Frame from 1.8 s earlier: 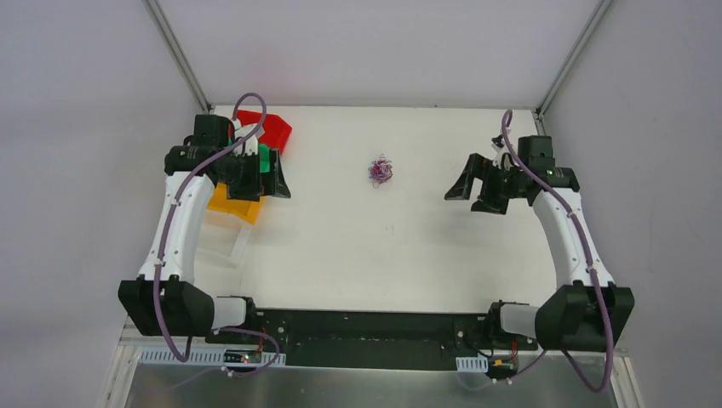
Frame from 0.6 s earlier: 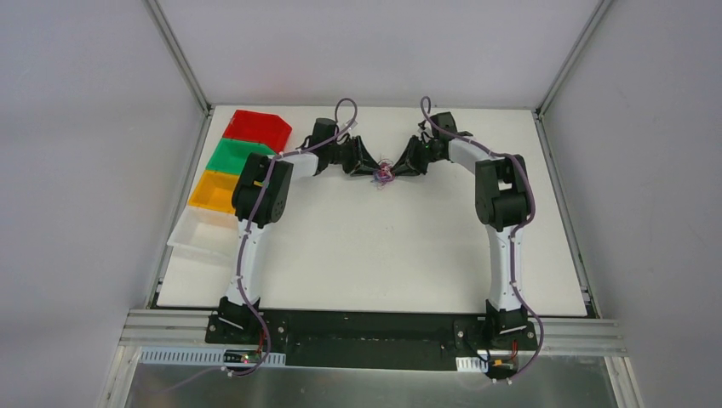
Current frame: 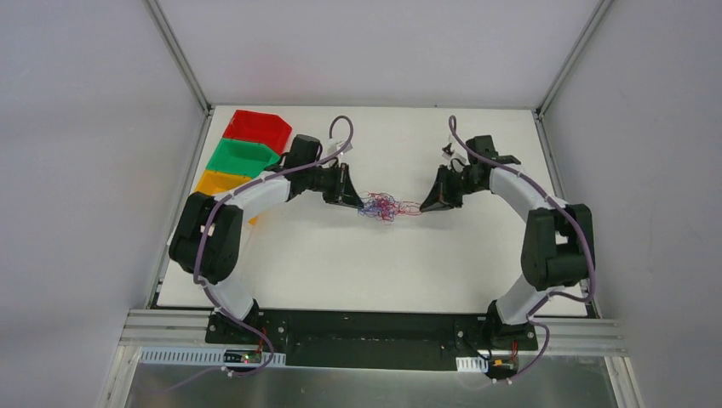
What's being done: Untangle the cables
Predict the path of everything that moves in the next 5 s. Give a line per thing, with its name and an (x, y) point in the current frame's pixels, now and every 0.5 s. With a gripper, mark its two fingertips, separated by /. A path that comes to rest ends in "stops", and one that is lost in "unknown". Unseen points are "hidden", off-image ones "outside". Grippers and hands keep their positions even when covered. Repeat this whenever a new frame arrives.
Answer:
tangled multicolored cable bundle: (385, 207) (407, 219) (426, 230) (422, 228) (417, 224) (411, 227) (404, 231) (410, 230) (390, 207) (391, 199) (416, 202)
thin red cable: (385, 207) (407, 219) (426, 230) (422, 228) (417, 223) (411, 226) (404, 229) (409, 228) (390, 204) (392, 194) (397, 188)
blue cable: (378, 207) (400, 218) (420, 227) (418, 227) (415, 224) (408, 228) (401, 233) (409, 230) (390, 207) (390, 201) (417, 203)
knotted red cable: (389, 207) (411, 219) (430, 231) (425, 230) (420, 227) (412, 229) (404, 231) (409, 232) (390, 212) (392, 204) (415, 206)
robot's left gripper: (362, 204)/(363, 204) (348, 227)/(358, 226) (386, 209)/(401, 208) (412, 226)/(412, 226) (397, 214)/(397, 214) (363, 215)/(365, 216) (380, 210)/(393, 223) (403, 218)/(403, 219) (388, 199)/(389, 199) (397, 191)/(398, 191) (394, 190)/(395, 190)
robot's right gripper: (422, 209)/(422, 209) (431, 226)/(448, 233) (427, 221)/(441, 228) (430, 224)/(432, 225) (436, 224)/(437, 224) (460, 214)/(461, 215) (420, 214)/(421, 215) (409, 204)/(413, 206) (413, 197)/(433, 209) (396, 194)/(406, 201) (422, 203)/(422, 203)

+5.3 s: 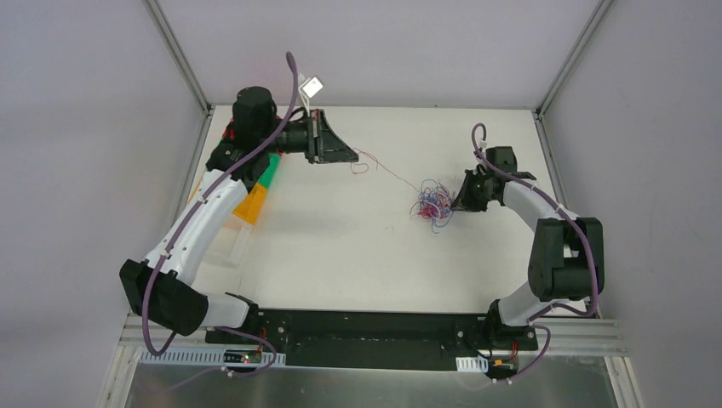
tangled multicolored cable bundle: (434, 204) (444, 197) (434, 215) (432, 226) (432, 227) (432, 227) (433, 225) (435, 222) (449, 223) (462, 223) (462, 223)
thin red cable: (400, 184) (381, 156) (366, 158) (372, 230) (368, 235) (368, 237) (366, 229) (372, 214) (335, 175) (294, 145) (286, 154)
blue cable: (435, 204) (442, 196) (438, 214) (434, 227) (434, 228) (435, 228) (437, 226) (438, 223) (453, 224) (466, 224) (467, 224)
knotted red cable: (431, 207) (443, 198) (428, 218) (423, 231) (423, 232) (423, 233) (423, 230) (424, 223) (438, 224) (451, 225) (452, 225)
robot's left gripper: (359, 154)/(359, 154) (312, 96)/(313, 97) (281, 79)/(282, 79) (320, 195)/(325, 196) (348, 200)/(358, 227) (390, 225)/(388, 251) (385, 239)/(384, 240) (351, 179)/(351, 181) (318, 128)/(319, 130) (280, 60)/(282, 61) (275, 81)/(276, 82)
robot's right gripper: (452, 207)/(452, 207) (469, 220)/(469, 220) (474, 223)/(474, 223) (458, 221)/(477, 223) (440, 207)/(458, 210) (419, 209)/(437, 213) (431, 219)/(436, 219) (441, 222)/(441, 222) (457, 222)/(457, 222) (469, 222)/(469, 222) (469, 218)/(469, 218)

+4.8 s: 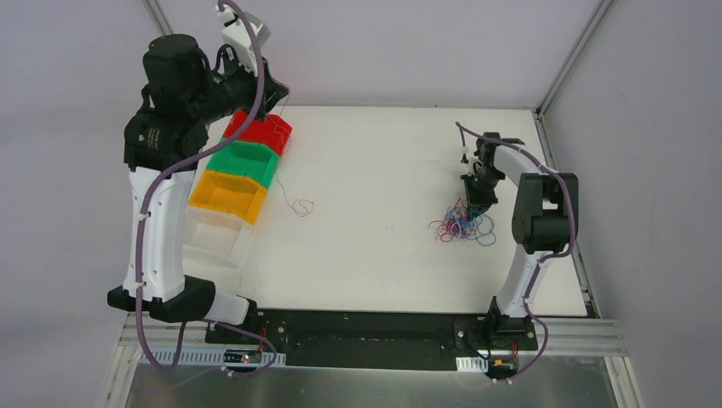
thin red cable: (287, 175) (284, 122) (251, 101) (241, 91) (230, 82) (223, 82) (234, 123) (238, 144) (239, 155) stops
robot's left gripper: (285, 86)/(287, 87) (258, 57)/(259, 57) (225, 39)/(226, 39) outside outside outside (197, 37)/(198, 36) (199, 84)/(200, 84) (225, 125)/(226, 125) (237, 152)/(239, 152) (201, 120)/(232, 120)
robot's right gripper: (470, 219)/(470, 219) (468, 217)/(468, 217) (467, 217)/(467, 217) (467, 216)/(467, 216) (467, 216)/(467, 216) (467, 216)/(467, 216) (466, 216)/(466, 216) (466, 220)/(466, 220) (466, 221)/(466, 221) (465, 222)/(465, 222) (453, 217)/(453, 217)

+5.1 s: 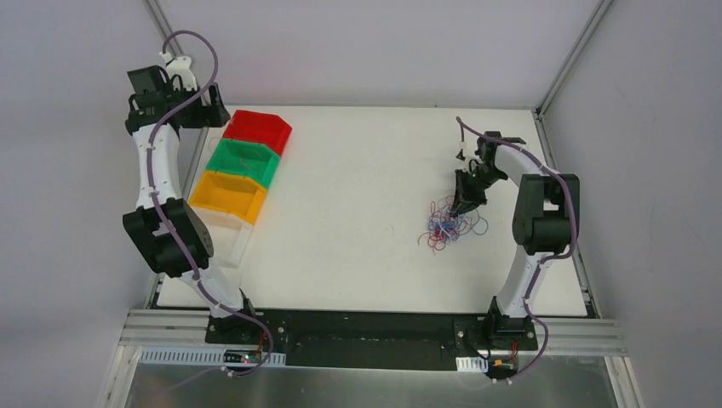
tangled multicolored cable bundle: (450, 223) (420, 210) (409, 220) (422, 215) (438, 209) (447, 209) (454, 213) stops
blue cable: (451, 224) (421, 212) (409, 217) (400, 198) (390, 175) (342, 142) (274, 105) (219, 91) (239, 113) (188, 106) (183, 155)
knotted red cable: (440, 229) (410, 220) (401, 230) (414, 223) (431, 216) (442, 216) (450, 221) stops
robot's left gripper: (197, 115)/(229, 116) (343, 180)/(357, 189) (389, 202)/(402, 206) (392, 203)/(392, 203) (351, 150)/(351, 150) (274, 47)/(275, 48) outside (204, 6)/(206, 6) (186, 14)/(187, 14) (141, 31)/(142, 30) (148, 79)/(149, 79)
robot's right gripper: (452, 216)/(452, 216) (423, 202)/(423, 202) (410, 206)/(410, 206) (422, 202)/(422, 202) (454, 207)/(454, 207) (467, 214)/(467, 214) (474, 216)/(474, 216) stops

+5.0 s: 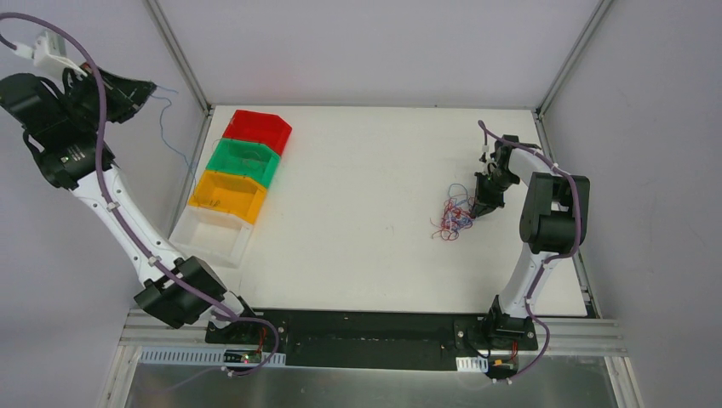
tangled multicolored cable bundle: (455, 213) (455, 214) (453, 215) (453, 216) (444, 220) (401, 234) (399, 237) (402, 237) (424, 223) (448, 220) (451, 222)
blue cable: (183, 156) (223, 191) (226, 202) stops
knotted red cable: (450, 221) (450, 222) (448, 223) (447, 224) (439, 228) (399, 242) (399, 244) (400, 246) (399, 216) (303, 121) (177, 106)
robot's left gripper: (150, 81)/(151, 80) (202, 145)/(203, 145) (221, 181)/(222, 181) (211, 189)/(227, 185) (219, 175)/(241, 178) (352, 211)/(364, 215) (379, 233)/(390, 233) (380, 245)/(386, 244) (368, 207)/(369, 207) (248, 99)/(249, 99) (158, 77)/(159, 76)
robot's right gripper: (473, 217)/(473, 217) (471, 219)/(471, 219) (470, 222)/(470, 222) (470, 222)/(470, 222) (460, 222)/(460, 222) (413, 223)/(413, 223) (411, 227)/(411, 227) (411, 228)/(411, 228) (440, 223)/(440, 223) (474, 224)/(474, 224) (480, 222)/(480, 222)

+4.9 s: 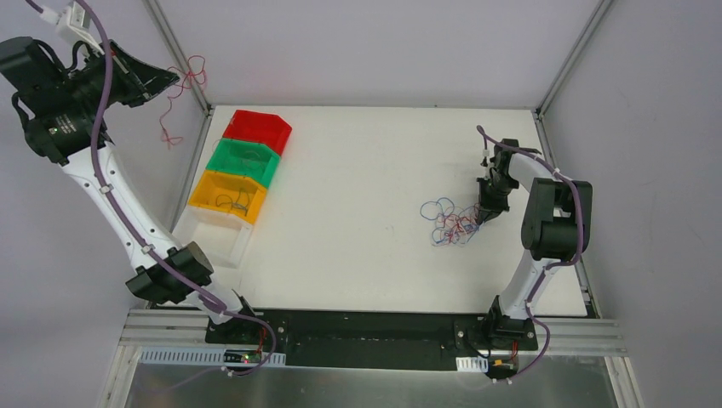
tangled multicolored cable bundle: (451, 222) (450, 222) (450, 222) (449, 222) (448, 222) (447, 222) (446, 222) (443, 222) (429, 223) (415, 225) (414, 225)
knotted red cable: (183, 96) (159, 134) (232, 145) (227, 119) (230, 115) (231, 106) (238, 118) (246, 133) stops
robot's left gripper: (174, 71)/(175, 71) (131, 115)/(132, 114) (203, 133)/(204, 133) (212, 93)/(213, 93) (215, 89)/(216, 89) (216, 79)/(217, 79) (220, 79)/(221, 79) (236, 127)/(240, 126) (289, 124)/(304, 125) (388, 208)/(397, 210) (403, 217)/(407, 218)
robot's right gripper: (480, 222)/(480, 222) (477, 221)/(477, 221) (475, 220)/(475, 220) (473, 221)/(473, 221) (472, 222)/(472, 222) (470, 222)/(470, 222) (468, 222)/(468, 222) (468, 222)/(468, 222) (447, 216)/(447, 216) (433, 225)/(433, 225) (430, 225)/(430, 225)

